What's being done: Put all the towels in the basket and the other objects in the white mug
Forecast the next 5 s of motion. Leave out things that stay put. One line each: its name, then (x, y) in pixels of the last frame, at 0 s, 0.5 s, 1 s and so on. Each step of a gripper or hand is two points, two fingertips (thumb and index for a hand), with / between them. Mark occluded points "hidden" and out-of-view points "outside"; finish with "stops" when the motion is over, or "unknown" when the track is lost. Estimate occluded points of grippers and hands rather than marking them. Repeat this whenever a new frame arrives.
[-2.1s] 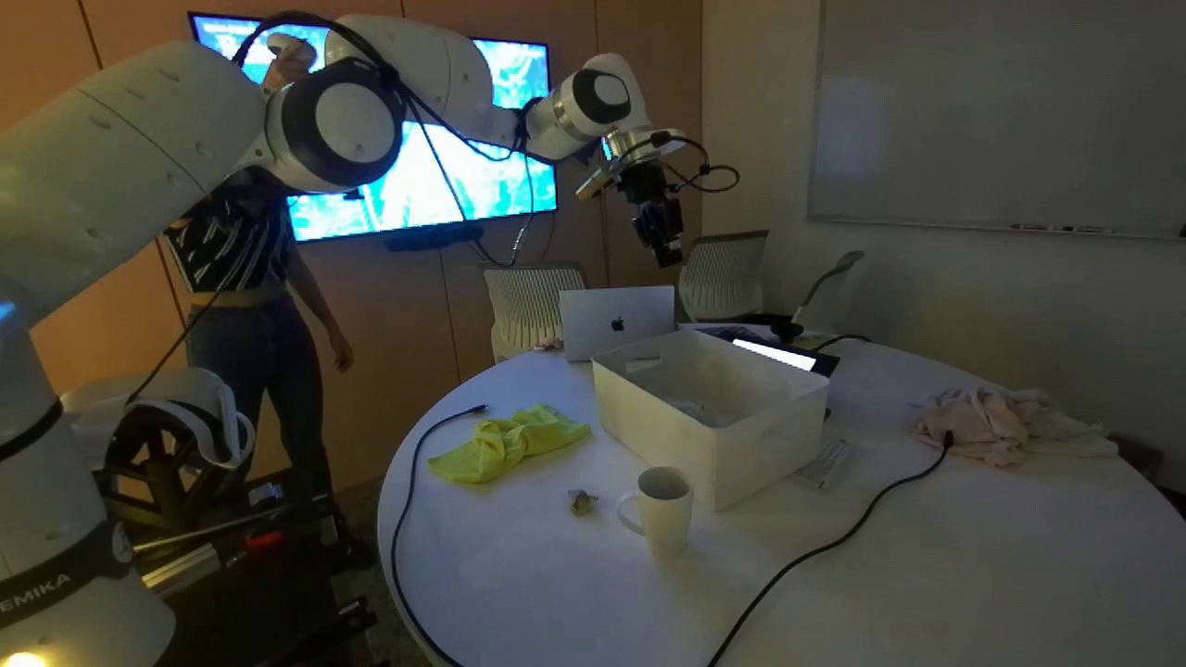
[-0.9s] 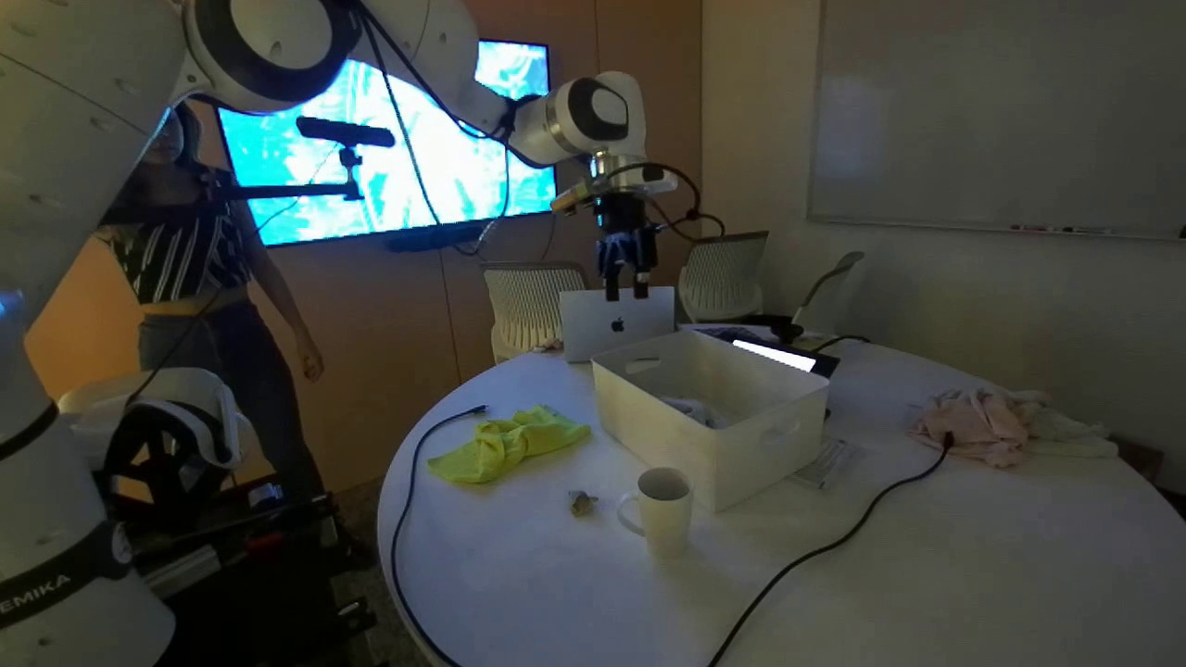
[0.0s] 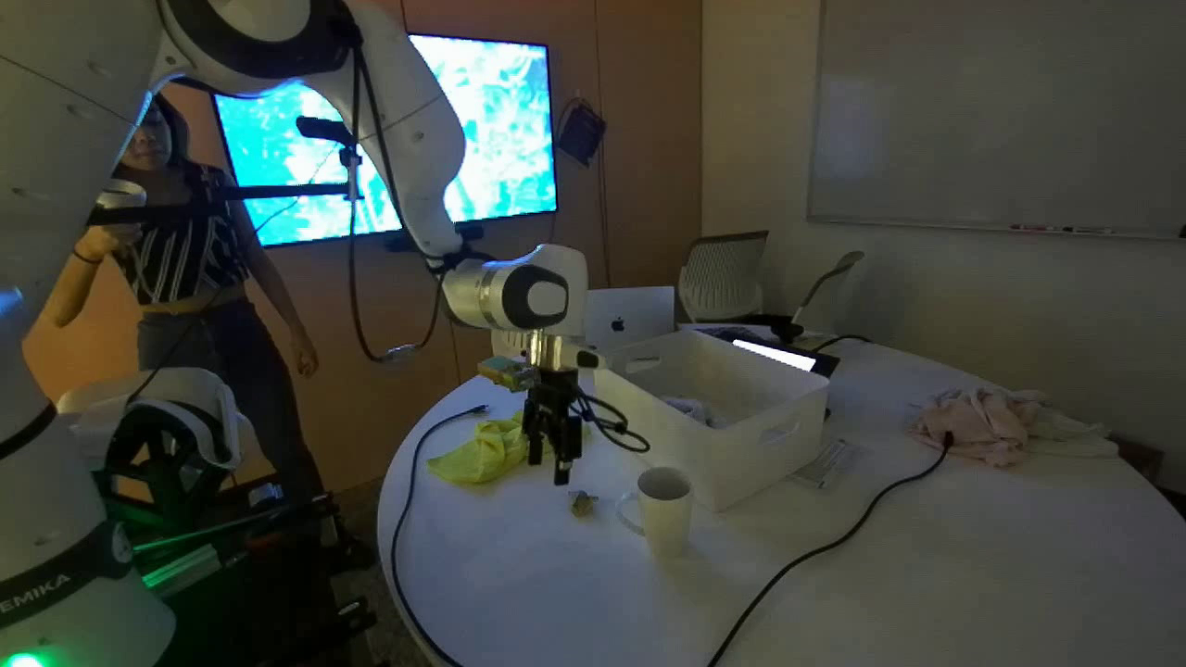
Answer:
small brown object: (582, 502) (582, 502) (582, 502) (582, 502) (582, 502) (581, 499) (580, 496) (578, 492) (580, 478) (592, 420) (613, 408)
hand on the left: (115, 208)/(139, 224) (144, 224)/(169, 239) (174, 241)/(200, 254) (172, 246)/(199, 259) (165, 251)/(194, 264) (162, 246)/(190, 257) (161, 237)/(187, 246) (160, 228)/(184, 236) outside (143, 131)/(175, 147) (146, 178)/(180, 189)
gripper: (564, 481)/(538, 464) (551, 492)/(528, 469) (568, 485)/(548, 460) (580, 499)/(566, 470) (584, 513)/(574, 482) (585, 514)/(576, 483) (587, 509)/(582, 490) (585, 500)/(584, 497) (587, 489)/(585, 486) (602, 429)/(600, 428) (627, 419)/(625, 418)

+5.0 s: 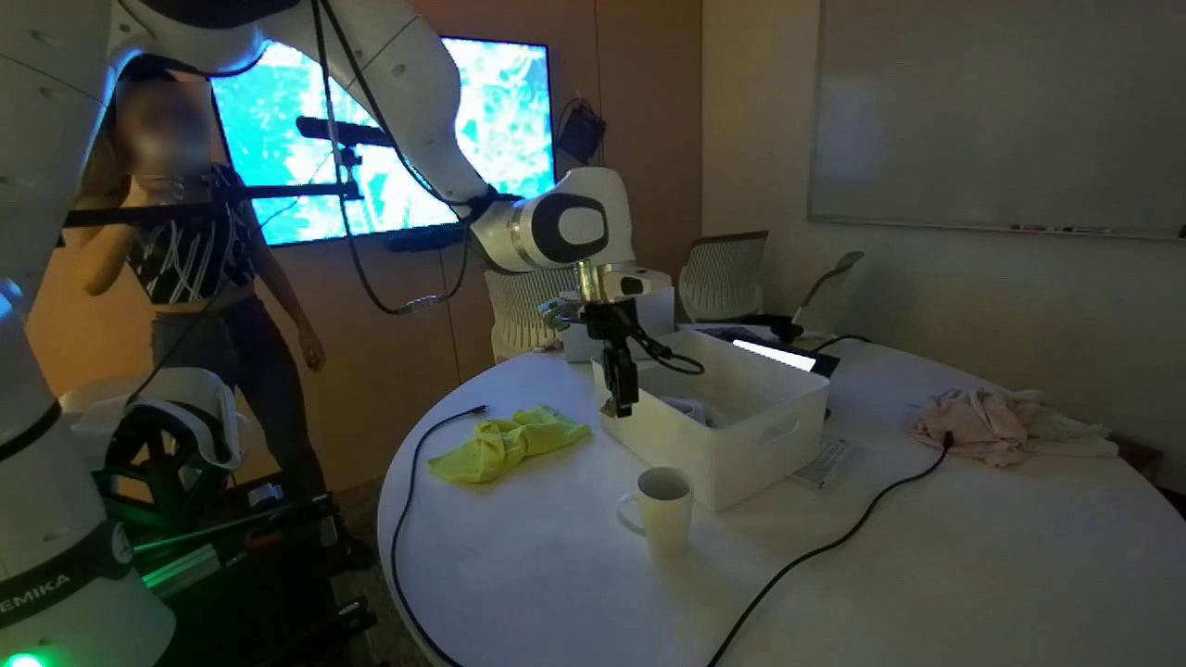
small brown object: (613, 408) (642, 424) (660, 454) (668, 482) hidden hidden hidden hidden hidden hidden hidden
hand on the left: (146, 178)/(180, 189) (154, 187)/(186, 202) (153, 209)/(182, 226) (145, 224)/(173, 236) (142, 225)/(168, 233) outside outside outside outside (155, 163)/(182, 173) (199, 173)/(223, 181)
hand on the right: (308, 361)/(315, 369) (308, 360)/(315, 368) (308, 361)/(316, 368) (309, 360)/(317, 368) (309, 360)/(317, 368) (308, 359)/(316, 367) (308, 361)/(315, 369) (307, 364)/(314, 371) (297, 368)/(305, 375) (273, 371)/(282, 378) (258, 366)/(266, 374)
gripper: (627, 419)/(625, 418) (657, 435)/(656, 433) (675, 466)/(673, 463) (679, 499)/(678, 496) (684, 498)/(683, 495) (685, 488)/(684, 485) (690, 479)/(689, 476) (692, 485)/(686, 472) (670, 463)/(658, 444) (585, 444)/(563, 434) (516, 436)/(486, 436)

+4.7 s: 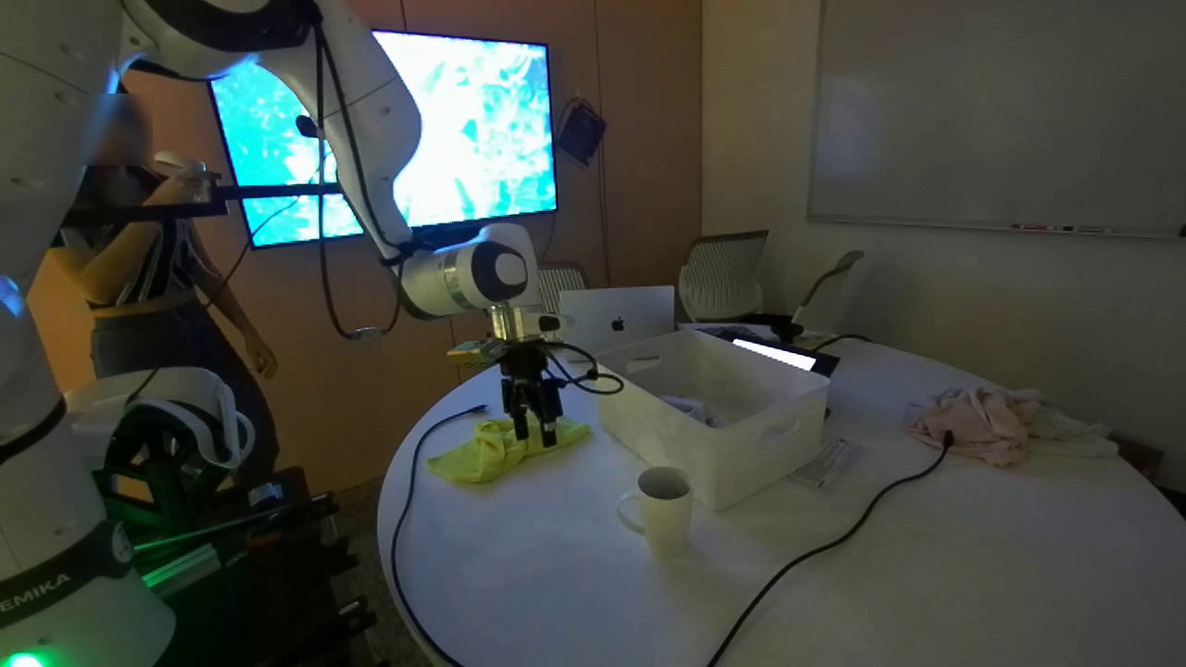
yellow towel: (504, 445) (504, 445) (504, 445) (504, 445) (504, 445) (505, 444) (508, 444) (510, 443) (512, 437) (516, 422) (522, 413)
hand on the left: (182, 170)/(208, 180) (214, 175)/(237, 183) (235, 181)/(259, 191) (246, 194)/(269, 203) (253, 201)/(274, 208) (250, 204)/(270, 210) (240, 204)/(261, 211) (232, 204)/(252, 211) outside (145, 109)/(172, 122) (143, 101)/(172, 116)
gripper: (552, 445)/(525, 439) (487, 425)/(454, 428) (474, 406)/(438, 414) (489, 400)/(452, 409) (510, 405)/(473, 414) (517, 419)/(480, 427) (515, 426)/(486, 433) (507, 429)/(498, 431) (506, 411)/(503, 412) (519, 384)/(516, 384) (531, 373)/(528, 373)

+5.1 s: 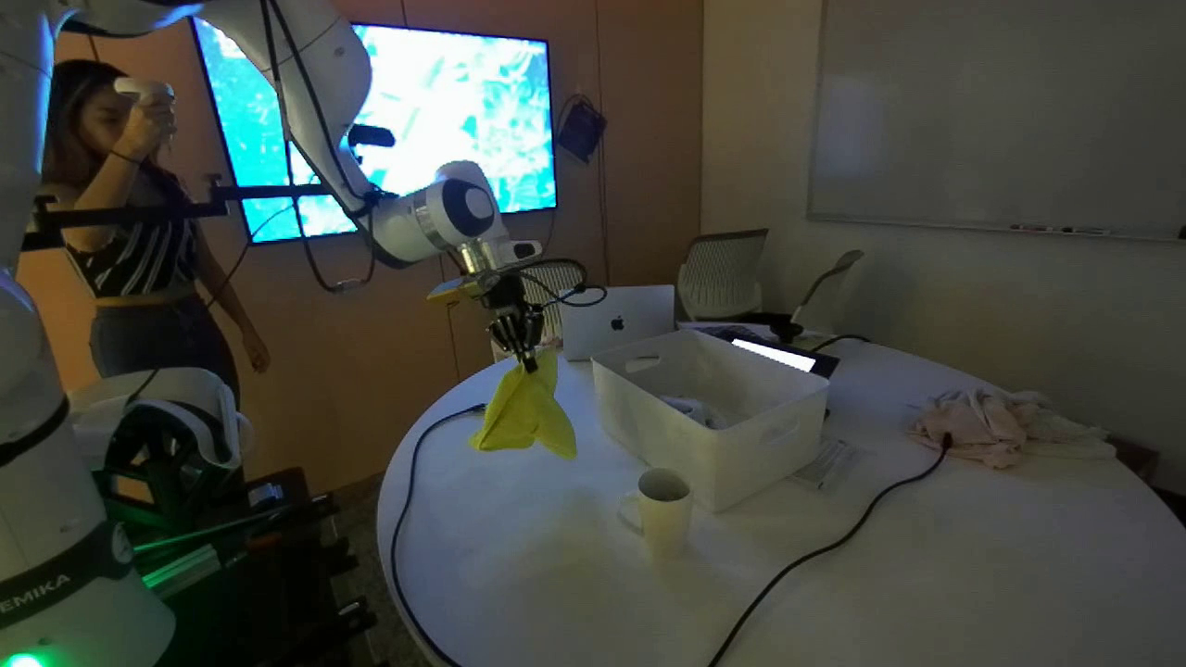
yellow towel: (524, 411) (526, 418) (521, 472) (521, 495) (519, 497) (520, 495) stops
hand on the left: (143, 98)/(172, 113) (181, 169)/(205, 181) (152, 189)/(180, 204) (104, 186)/(132, 199) (107, 195)/(139, 208) (121, 194)/(151, 207) (134, 193)/(163, 206) (145, 192)/(173, 205) (131, 179)/(159, 192) (116, 166)/(144, 179) (111, 139)/(142, 151)
gripper: (533, 369)/(531, 370) (534, 374)/(532, 374) (528, 434)/(525, 434) (541, 472)/(529, 469) (539, 505)/(533, 502) (527, 486)/(512, 480) (520, 455)/(493, 451) (514, 470)/(496, 467) (508, 477)/(506, 476) (519, 481)/(518, 481) (546, 493)/(546, 493)

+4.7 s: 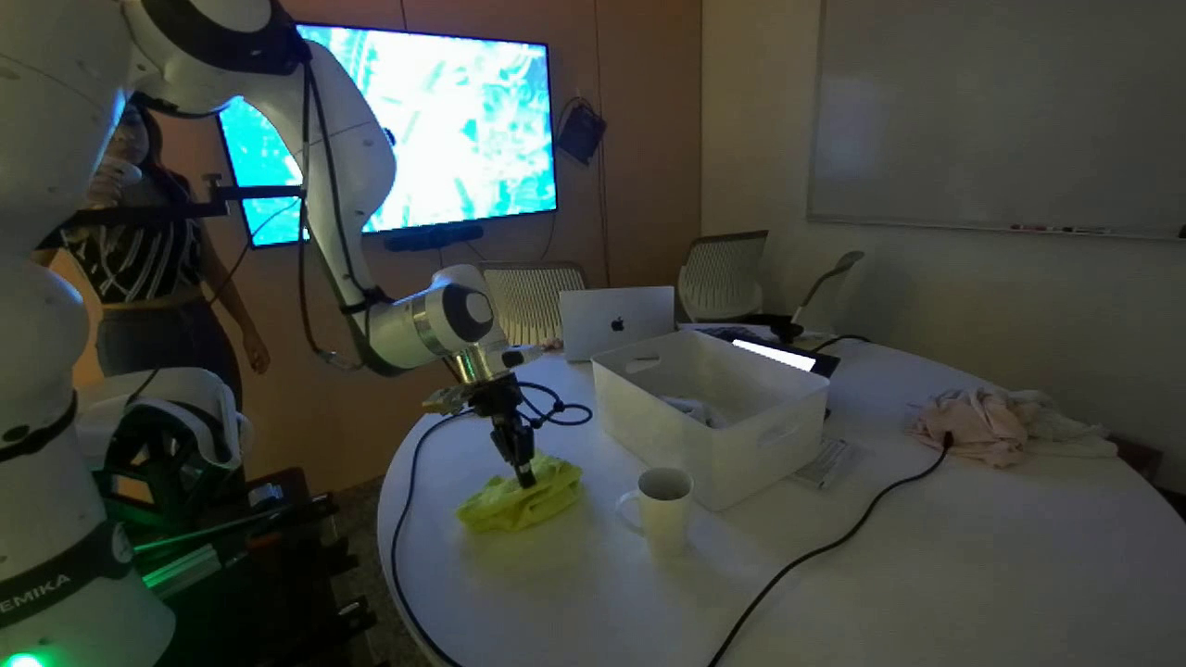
yellow towel: (521, 497) (532, 497) (543, 498) (553, 495) (541, 443) (549, 402) (561, 361) (579, 368) (606, 380) (620, 360) (628, 339)
green-capped marker: hidden hidden hidden hidden (587, 510) (601, 482) (608, 464) (612, 458) hidden (610, 458) (610, 458)
hand on the left: (111, 161)/(139, 174) (111, 128)/(143, 140) (111, 96)/(147, 106) (112, 63)/(151, 73) (124, 40)/(159, 52) (143, 22)/(171, 34) (182, 32)/(208, 44) (250, 63)/(274, 75) (294, 61)/(316, 74) (308, 56)/(328, 69) outside
hand on the right: (250, 367)/(258, 374) (251, 369)/(259, 377) (253, 371)/(260, 379) (254, 372)/(261, 382) (254, 372)/(261, 380) (254, 374)/(262, 382) (260, 378)/(269, 385) (293, 370)/(302, 377) (311, 360)/(321, 368) stops
gripper: (530, 484)/(529, 484) (550, 494)/(550, 493) (559, 454)/(559, 454) (541, 375)/(541, 376) (526, 319)/(526, 320) (532, 281)/(532, 282) (545, 236)/(545, 236) (568, 246)/(568, 247) (608, 272)/(607, 272) (628, 247)/(628, 248) (645, 227)/(645, 227)

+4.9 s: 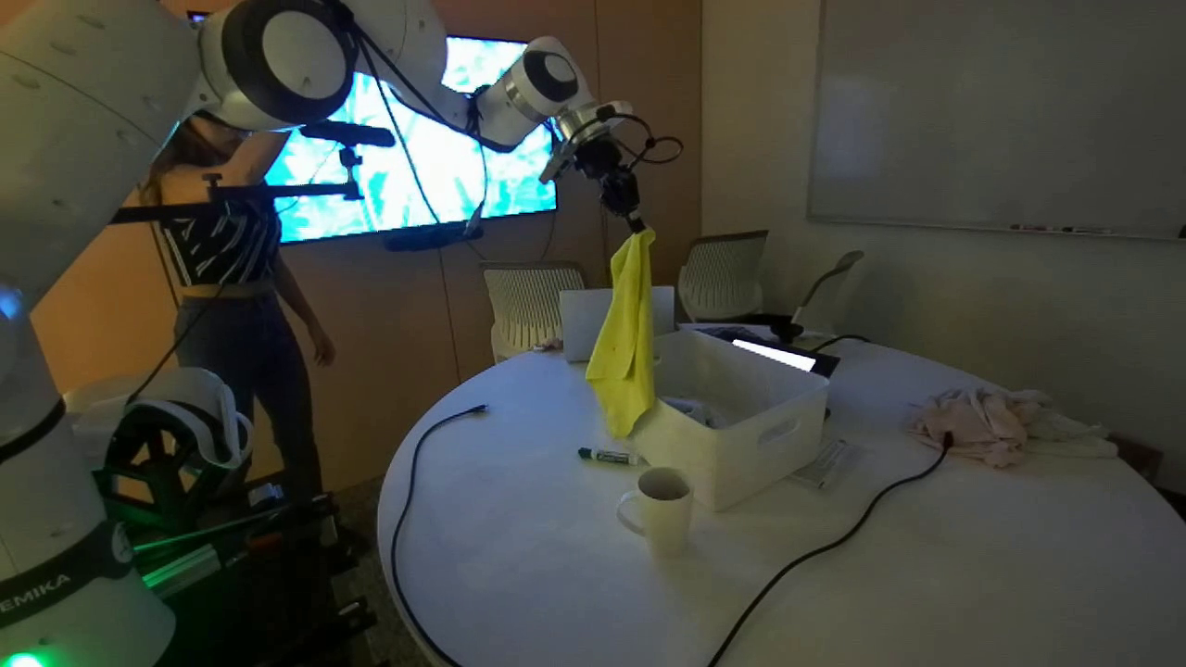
yellow towel: (625, 339) (651, 340) (677, 342) (697, 356) (691, 404) stops
hand on the left: outside outside outside outside (248, 44)/(272, 54) outside outside (142, 170)/(170, 180) (178, 187)/(203, 197) (214, 203)/(236, 215) (236, 219)/(258, 232)
gripper: (643, 230)/(642, 230) (664, 210)/(663, 210) (688, 189)/(687, 189) (676, 263)/(675, 263) (650, 266)/(636, 271) (624, 276)/(599, 284) (597, 339)/(572, 339) (580, 422)/(553, 412) (580, 439)/(553, 422) stops

